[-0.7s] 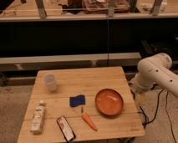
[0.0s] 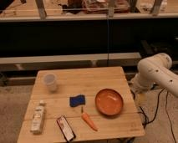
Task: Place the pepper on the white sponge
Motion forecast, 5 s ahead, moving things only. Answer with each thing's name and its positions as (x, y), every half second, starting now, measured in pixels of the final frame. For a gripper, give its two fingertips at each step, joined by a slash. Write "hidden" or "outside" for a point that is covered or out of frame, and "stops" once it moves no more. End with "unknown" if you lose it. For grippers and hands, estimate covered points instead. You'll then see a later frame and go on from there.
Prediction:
robot gripper: (139, 106)/(129, 86) (135, 108)/(125, 87) (132, 109)/(121, 89) (128, 111)/(117, 90) (125, 113)/(113, 92) (121, 115)/(109, 94) (118, 116)/(104, 95) (114, 118)/(100, 97) (111, 120)/(96, 98) (108, 121)/(93, 100) (108, 122)/(92, 102)

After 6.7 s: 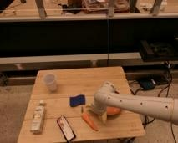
robot gripper: (105, 124)/(87, 107) (103, 125)/(88, 108) (102, 127)/(89, 110) (100, 129)/(90, 111) (99, 131)/(91, 113) (97, 133)/(92, 114) stops

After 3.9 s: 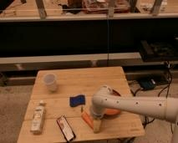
orange carrot-shaped toy vegetable: (89, 120) (89, 120) (89, 120) (89, 120) (89, 120) (89, 120) (89, 120) (88, 120) (87, 118) (86, 117) (85, 115)
robot gripper: (96, 132)/(93, 114) (96, 132)/(93, 114) (96, 132)/(93, 114) (96, 132)/(93, 114) (96, 132)/(93, 114) (96, 132)/(93, 114) (96, 132)/(93, 114) (96, 131)/(93, 114) (96, 129)/(94, 115) (96, 126)/(95, 116) (96, 123)/(95, 117)

